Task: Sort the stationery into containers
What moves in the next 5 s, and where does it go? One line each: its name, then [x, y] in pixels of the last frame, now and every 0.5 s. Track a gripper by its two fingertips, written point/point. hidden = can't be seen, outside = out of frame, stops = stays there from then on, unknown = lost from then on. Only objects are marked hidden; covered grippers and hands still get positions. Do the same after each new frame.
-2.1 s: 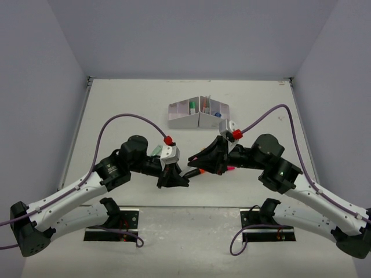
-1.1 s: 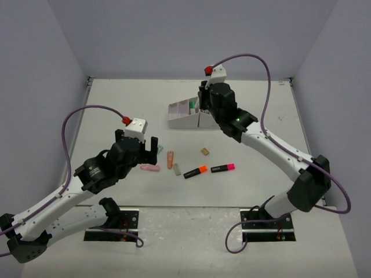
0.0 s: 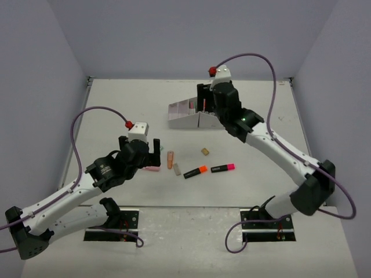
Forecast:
black highlighter with orange cap: [195, 172] [195, 172] [195, 172] [196, 172] [196, 164] [193, 154] [191, 153] [194, 161] [194, 156] [185, 117] [183, 105]
robot's left gripper: [137, 150]/[159, 152] [159, 155]/[179, 161] [186, 163]/[197, 174] [196, 172]/[198, 175] [192, 162]/[195, 165] [195, 154]/[197, 157] [192, 153]/[195, 156] [197, 158]/[199, 162] [190, 152]/[200, 163] [157, 142]/[177, 149] [139, 147]/[160, 152]
robot's right gripper: [198, 97]/[215, 94] [221, 145]/[241, 146] [233, 140]/[252, 145] [231, 144]/[249, 146] [223, 147]/[237, 146] [193, 156]/[199, 153] [192, 154]/[199, 151] [194, 147]/[200, 144] [192, 144]/[194, 143] [186, 108]/[189, 108] [182, 89]/[184, 89]

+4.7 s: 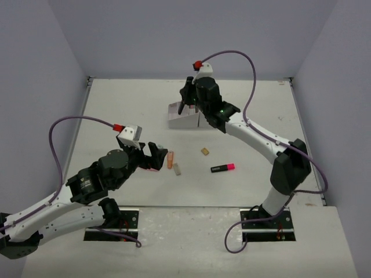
black highlighter with pink cap: [223, 168] [223, 168] [223, 168] [223, 168] [223, 168] [223, 168] [200, 148] [197, 147] hidden hidden hidden
robot's left gripper: [146, 144]/[167, 149] [139, 147]/[160, 153] [143, 150]/[164, 156] [184, 162]/[200, 175] [214, 161]/[222, 174] [220, 168]/[221, 170] [198, 150]/[200, 153] [191, 151]/[194, 153] [191, 150]/[196, 155] [146, 137]/[167, 139] [142, 146]/[163, 148]
robot's right gripper: [182, 90]/[185, 90] [182, 94]/[184, 94] [179, 96]/[191, 95] [226, 111]/[241, 113] [238, 132]/[251, 133] [242, 137]/[254, 136] [217, 141]/[230, 139] [197, 143]/[204, 141] [192, 141]/[194, 140] [190, 90]/[193, 90] [184, 99]/[187, 99]

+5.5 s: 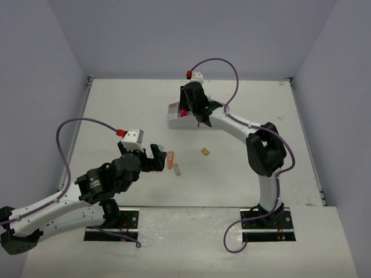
green translucent mini cutter: [157, 152] hidden hidden hidden hidden hidden [170, 117] hidden hidden hidden [173, 117]
robot's left gripper: [144, 150]/[166, 153] [141, 155]/[160, 153] [147, 154]/[159, 155] [156, 151]/[159, 151] [166, 124]/[169, 124] [168, 111]/[171, 111] [169, 113]/[173, 113] [166, 113]/[176, 112] [172, 137]/[180, 138] [167, 160]/[175, 161] [167, 158]/[174, 158]
robot's right gripper: [182, 102]/[190, 101] [191, 103]/[203, 102] [196, 137]/[205, 134] [198, 136]/[207, 133] [204, 140]/[213, 136] [205, 141]/[213, 137] [204, 142]/[212, 138] stops

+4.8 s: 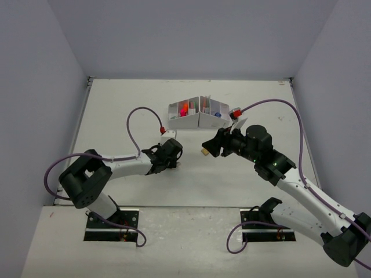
pink translucent mini cutter: hidden hidden [150, 168] [150, 168] [150, 168] [150, 168] [150, 168] [150, 168] [153, 161] [160, 139] [168, 118]
robot's left gripper: [167, 160]/[173, 160] [170, 156]/[174, 156] [164, 129]/[168, 129] [167, 107]/[171, 107] [169, 112]/[173, 112] [166, 108]/[174, 108] [146, 143]/[165, 138] [136, 175]/[151, 162] [141, 175]/[156, 163] [149, 169]/[151, 167] [164, 131]/[167, 131]

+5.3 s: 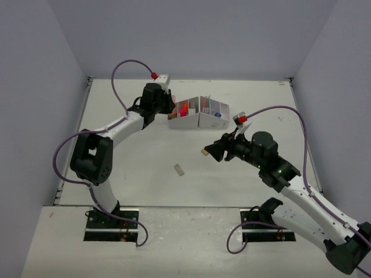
pink translucent mini cutter: [173, 104] [173, 105] [174, 108] [174, 113] stops
small tan eraser: [205, 152] [205, 152] [205, 152] [205, 152] hidden hidden [205, 138] hidden [224, 116] hidden hidden
robot's left gripper: [171, 105]/[174, 105] [169, 108]/[172, 108] [168, 107]/[177, 108] [158, 109]/[175, 108] [137, 119]/[156, 118] [136, 129]/[155, 130] [138, 131]/[156, 133] [140, 134]/[158, 136] [142, 138]/[160, 140] [142, 139]/[160, 141] [118, 130]/[140, 129]
robot's right gripper: [205, 147]/[214, 142] [206, 147]/[214, 143] [205, 148]/[214, 143] [204, 150]/[213, 145] [201, 152]/[210, 149] [201, 154]/[209, 151] [203, 150]/[206, 149] [229, 113]/[233, 114] [225, 112]/[229, 112] [223, 111]/[230, 112] [180, 149]/[190, 145]

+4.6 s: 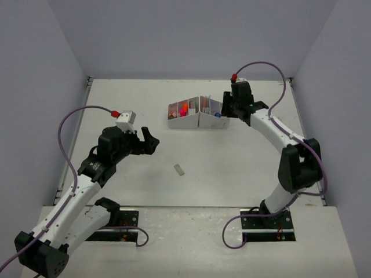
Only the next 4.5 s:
grey rectangular eraser: [179, 170] [179, 170] [179, 170] [179, 170] [183, 165] [208, 132] [229, 105] [226, 114] hidden hidden
robot's left gripper: [139, 139]/[158, 140] [117, 130]/[139, 129] [122, 138]/[144, 138] [122, 138]/[143, 138] [122, 138]/[143, 138] [122, 138]/[143, 138] [122, 138]/[143, 138] [123, 139]/[144, 139] [122, 139]/[143, 139] [101, 135]/[124, 130]
robot's right gripper: [222, 112]/[229, 112] [179, 157]/[189, 153] [176, 166]/[182, 163] [176, 169]/[180, 167] [176, 170]/[180, 168] [204, 131]/[208, 130] [229, 102]/[232, 102] [225, 108]/[230, 108] [224, 110]/[234, 110] [251, 120]/[275, 123]

